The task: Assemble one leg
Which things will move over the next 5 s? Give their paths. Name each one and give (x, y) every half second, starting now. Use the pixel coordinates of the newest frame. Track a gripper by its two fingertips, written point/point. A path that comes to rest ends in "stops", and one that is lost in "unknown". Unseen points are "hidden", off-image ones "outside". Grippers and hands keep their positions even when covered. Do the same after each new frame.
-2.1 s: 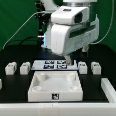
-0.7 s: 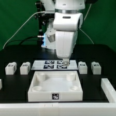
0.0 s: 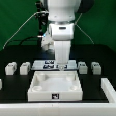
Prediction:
white square tabletop: (55, 86) (56, 86) (56, 86) (56, 85) (64, 87) (71, 89) (80, 91) (81, 92) (81, 92) stops
gripper: (61, 69)/(60, 62) (57, 77)/(56, 69) (56, 75)/(56, 72) (56, 74)/(56, 73) (58, 74)/(58, 73) (69, 78)/(69, 77) (77, 79)/(77, 79) (79, 81)/(79, 80) (79, 83)/(78, 78) (79, 85)/(77, 76) (78, 79)/(77, 71)

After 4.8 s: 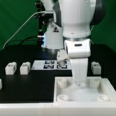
white table leg with tags: (96, 68) (96, 68) (96, 68) (96, 68) (96, 68) (96, 68) (96, 68) (96, 68) (97, 68) (99, 68) (98, 65)
gripper: (78, 85)/(77, 75) (84, 72)/(85, 65) (94, 66)/(106, 61) (93, 67)/(109, 64) (92, 67)/(109, 65) (92, 63)/(108, 62) (91, 64)/(107, 63) (92, 65)/(107, 65) (92, 68)/(107, 67) (96, 68)/(102, 67) (96, 67)/(102, 67)

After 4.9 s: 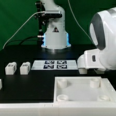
white table leg with tags: (99, 68) (97, 53) (95, 40) (97, 38) (99, 37) (103, 47) (106, 56) (108, 63) (107, 72) (105, 81) (105, 82)
gripper: (96, 68)/(102, 67) (93, 54)/(101, 53) (91, 38)/(99, 37) (91, 38)/(100, 37) (94, 36)/(105, 35) (94, 44)/(104, 43) (100, 51)/(111, 50) (100, 56)/(111, 54) (99, 71)/(110, 70) (101, 78)/(111, 77) (98, 78)/(109, 77)

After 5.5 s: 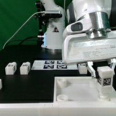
white table leg with tags: (105, 83) (104, 83) (104, 83) (104, 85) (104, 86) (104, 86) (104, 86) (104, 86) (104, 86) (105, 86) (106, 85)
gripper: (98, 78)/(108, 77) (96, 78)/(107, 77) (98, 78)/(108, 77) (97, 80)/(107, 79) (97, 81)/(107, 80) (95, 82)/(109, 80) (90, 82)/(113, 79) (89, 72)/(112, 69) (83, 63)/(108, 59) (98, 78)/outside (98, 84)/outside

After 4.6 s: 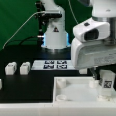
gripper: (98, 80)/outside (98, 84)/outside (95, 82)/outside (98, 82)/(108, 81) (99, 82)/(110, 83) (105, 81)/(111, 86) (104, 80)/(114, 87) (97, 78)/outside (92, 81)/outside (100, 80)/(111, 80) (102, 79)/(111, 82)

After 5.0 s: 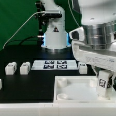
white table leg with tags: (104, 85) (105, 86) (106, 87) (106, 87) (106, 87) (106, 88) (106, 88) (106, 88) (106, 88) (106, 88) (105, 88)
gripper: (102, 79)/(111, 82) (105, 81)/(109, 86) (102, 79)/(115, 87) (98, 81)/outside (96, 83)/outside (102, 82)/(115, 81) (102, 81)/(112, 84) (107, 81)/(112, 85) (101, 80)/outside (97, 83)/outside (90, 87)/(114, 83)

